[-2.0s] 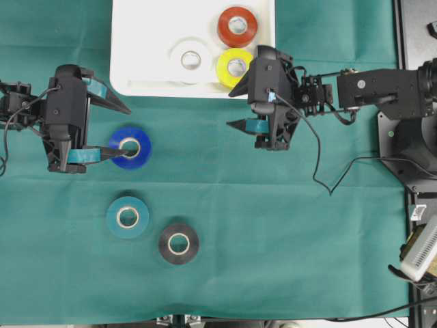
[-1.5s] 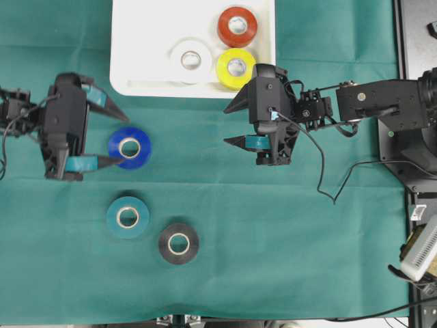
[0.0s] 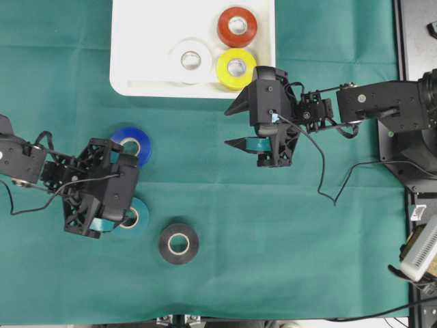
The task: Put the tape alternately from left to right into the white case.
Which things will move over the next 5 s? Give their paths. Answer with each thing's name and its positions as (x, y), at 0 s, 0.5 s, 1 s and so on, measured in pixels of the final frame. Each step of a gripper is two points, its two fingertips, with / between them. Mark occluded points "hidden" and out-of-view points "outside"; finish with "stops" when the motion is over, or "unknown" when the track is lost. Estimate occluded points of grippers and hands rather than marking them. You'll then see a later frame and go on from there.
teal tape roll: (128, 217) (128, 217) (128, 217) (128, 217) (129, 204) (144, 134) (158, 89) (173, 52) (188, 14) (199, 18) (198, 22)
left gripper: (135, 186)/(130, 219) (134, 191)/(129, 217) (133, 195)/(128, 215) (135, 194)/(130, 214) (143, 181)/(134, 198) (151, 110)/(148, 126) (163, 68)/(163, 82) (176, 34)/(177, 45) (189, 1)/(191, 9) (187, 0)/(194, 16) (178, 0)/(184, 26)

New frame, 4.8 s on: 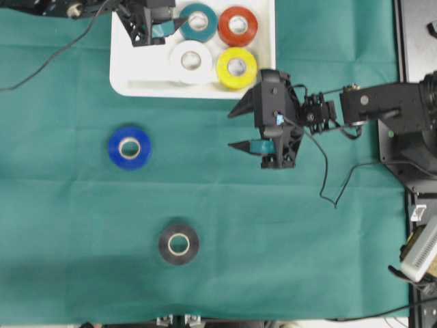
left gripper: (182, 0)/(188, 18) (172, 0)/(178, 38) (160, 33)/(163, 72) (150, 60)/(151, 99) (141, 84)/(141, 122) (137, 92)/(136, 130) (133, 100)/(133, 137) (134, 100)/(134, 137) stops
right gripper: (227, 116)/(227, 144) (227, 116)/(227, 144) (227, 116)/(227, 144) (225, 117)/(225, 145) (222, 119)/(223, 147) (219, 130)/(221, 159) (217, 137)/(221, 166) (214, 152)/(219, 181) (198, 176)/(204, 206) (187, 194)/(194, 225) (178, 207)/(185, 239)

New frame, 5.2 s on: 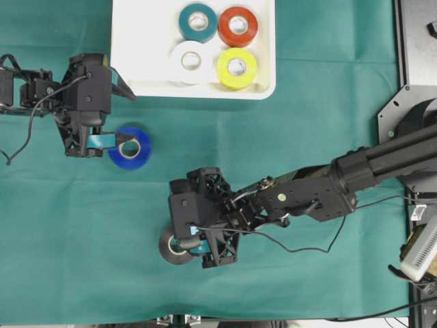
black tape roll: (179, 243) (179, 243) (178, 242) (176, 241) (173, 212) (175, 164) (179, 108) (167, 51) (155, 18) (156, 16) (152, 15)
left gripper: (137, 98)/(137, 137) (137, 102)/(137, 139) (137, 102)/(137, 140) (137, 102)/(137, 140) (137, 104)/(136, 141) (137, 105)/(136, 143) stops
right gripper: (175, 213)/(180, 245) (173, 215)/(178, 246) (173, 221)/(177, 240) (172, 220)/(176, 238) (171, 190)/(173, 207) (175, 142)/(174, 160) (179, 87)/(176, 104) (171, 29)/(167, 44) (159, 1)/(154, 9) (159, 0)/(154, 7) (163, 0)/(156, 13)

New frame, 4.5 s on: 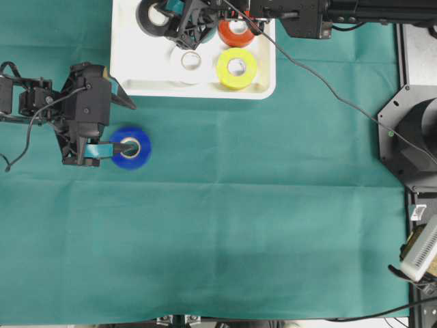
left gripper: (137, 108)/(135, 146) (137, 108)/(134, 146) (137, 108)/(134, 146) (137, 108)/(134, 146) (137, 108)/(134, 146) (135, 109)/(132, 147) (133, 110)/(131, 147) (133, 111)/(131, 149) (133, 115)/(133, 151) (134, 119)/(134, 147) (134, 122)/(133, 143)
right gripper: (159, 0)/(154, 7) (163, 0)/(156, 14) (167, 0)/(158, 20) (183, 33)/(175, 58) (189, 52)/(184, 78) (194, 72)/(191, 98) (199, 92)/(197, 118) (201, 104)/(201, 130) (201, 104)/(201, 130) (202, 105)/(202, 130) (204, 106)/(204, 131)

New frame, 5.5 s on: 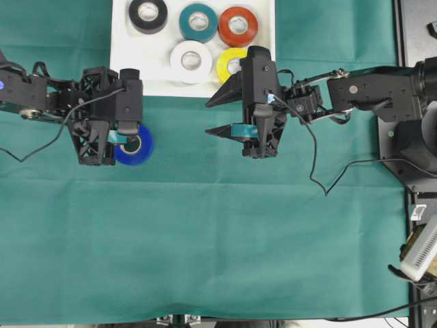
blue tape roll: (132, 144) (131, 140) (139, 118) (148, 83) (151, 66) (150, 59) stops
left gripper: (134, 123)/(132, 139) (136, 117)/(135, 133) (145, 96)/(143, 113) (153, 60)/(152, 77) (154, 43)/(154, 59) (151, 37)/(152, 60) (146, 40)/(149, 75) (147, 72)/(144, 112) (149, 100)/(142, 140) (145, 116)/(139, 154) (139, 116)/(132, 154)
right gripper: (205, 106)/(204, 131) (206, 106)/(205, 131) (206, 106)/(206, 131) (206, 106)/(206, 132) (206, 107)/(206, 132) (206, 107)/(206, 132) (206, 107)/(206, 132) (206, 107)/(206, 132) (206, 107)/(206, 132) (208, 107)/(208, 133) (213, 108)/(213, 133)

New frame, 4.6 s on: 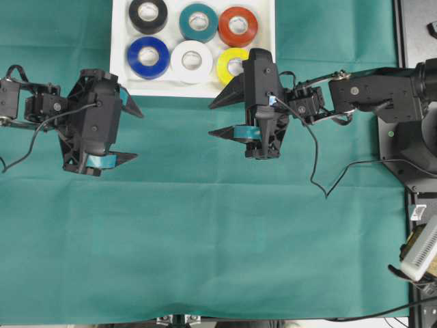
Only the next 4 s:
left gripper: (144, 117)/(138, 155) (138, 116)/(132, 154) (132, 114)/(126, 154) (122, 111)/(116, 152) (108, 106)/(103, 148) (88, 96)/(84, 139) (66, 85)/(65, 129) (43, 78)/(44, 122) (31, 74)/(32, 118)
right gripper: (208, 107)/(208, 133) (214, 108)/(214, 133) (220, 108)/(220, 134) (228, 108)/(228, 134) (240, 105)/(240, 132) (257, 103)/(257, 130) (276, 100)/(275, 127) (296, 96)/(296, 124) (308, 94)/(307, 122)

